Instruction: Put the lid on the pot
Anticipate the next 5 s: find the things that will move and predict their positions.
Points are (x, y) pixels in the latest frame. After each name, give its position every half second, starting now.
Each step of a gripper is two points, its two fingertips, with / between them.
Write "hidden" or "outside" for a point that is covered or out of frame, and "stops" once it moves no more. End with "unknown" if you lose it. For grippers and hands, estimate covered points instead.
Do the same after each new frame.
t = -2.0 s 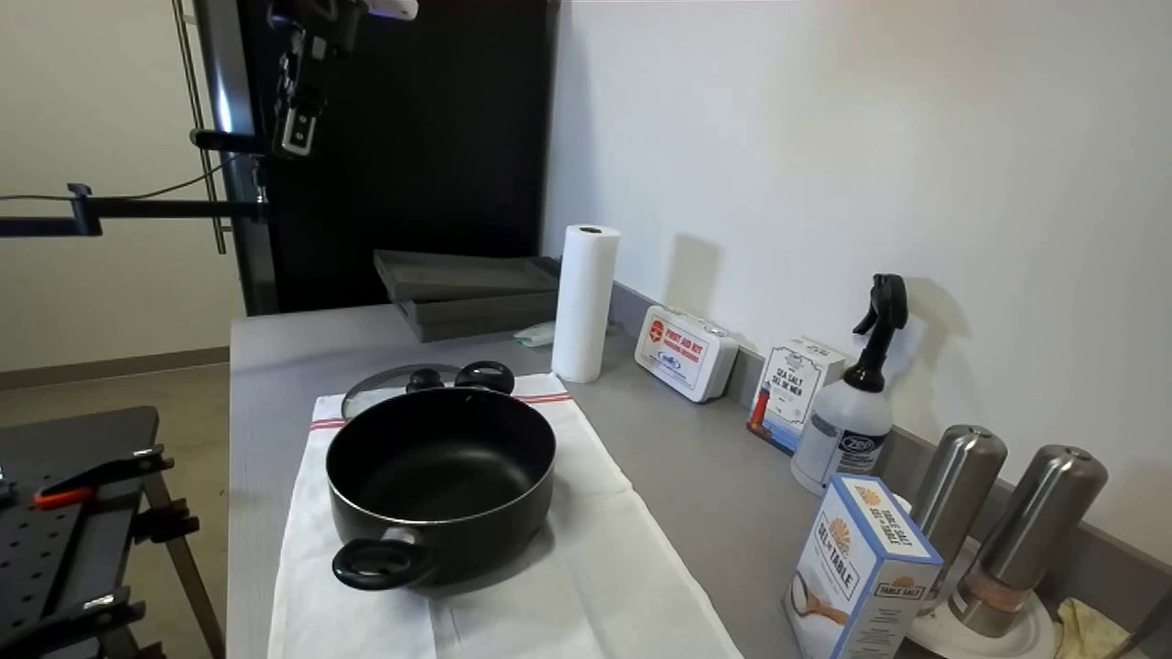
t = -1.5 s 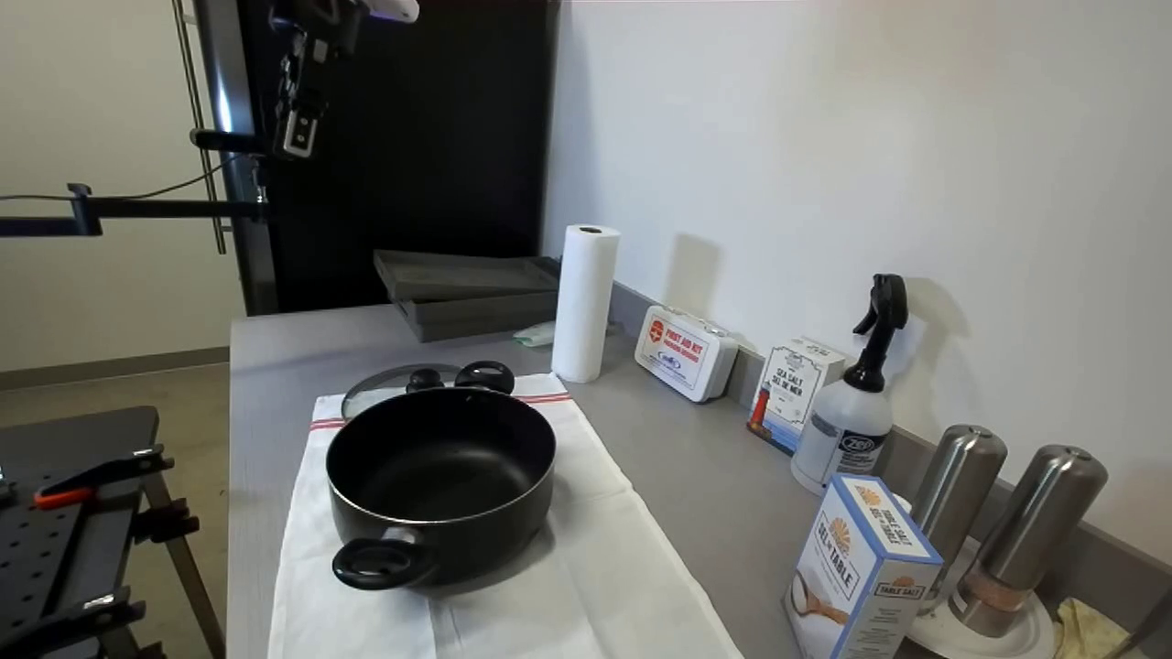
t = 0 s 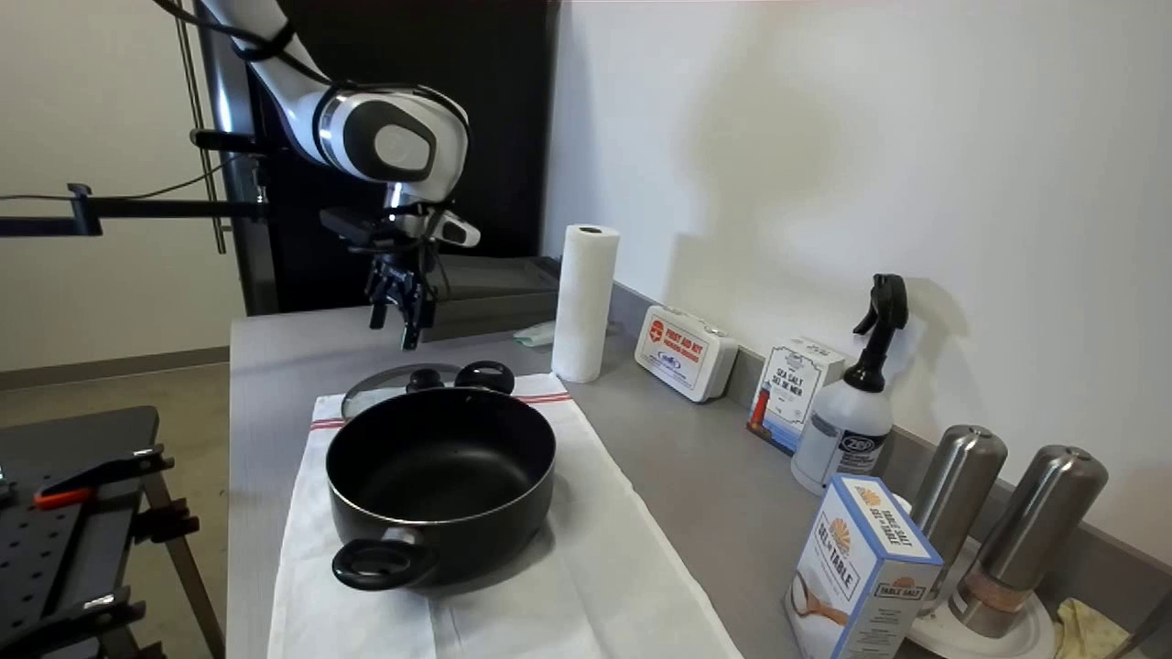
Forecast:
glass lid with black knob: (421, 397) (421, 397) (421, 397) (421, 397) (421, 397) (416, 391) (402, 373) (387, 355) (401, 348) (416, 342) (428, 364)
gripper: (408, 352)/(379, 331) (430, 372)/(398, 350) (437, 383)/(403, 361) (437, 388)/(403, 366) (433, 390)/(410, 375) (432, 388)/(413, 377) (416, 372)/(397, 362) (401, 341)/(379, 332) (405, 312)/(382, 304) (427, 316)/(407, 307) (440, 344)/(424, 330)

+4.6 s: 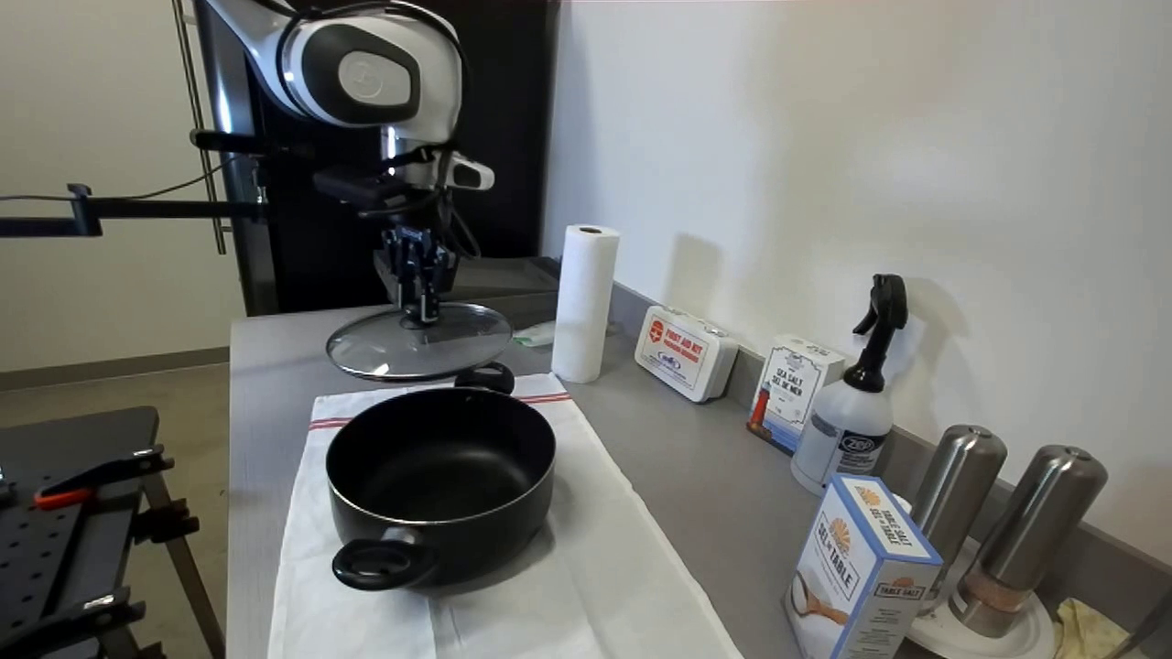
glass lid with black knob: (419, 341) (430, 369) (432, 395) (429, 418) (432, 426) (435, 434) (437, 442) (439, 444) (443, 445) stops
gripper: (430, 320)/(411, 310) (441, 351)/(426, 336) (439, 377)/(430, 357) (434, 398)/(428, 375) (433, 409)/(428, 385) (438, 414)/(434, 390) (438, 420)/(435, 396) (441, 421)/(437, 398) (447, 422)/(442, 401) stops

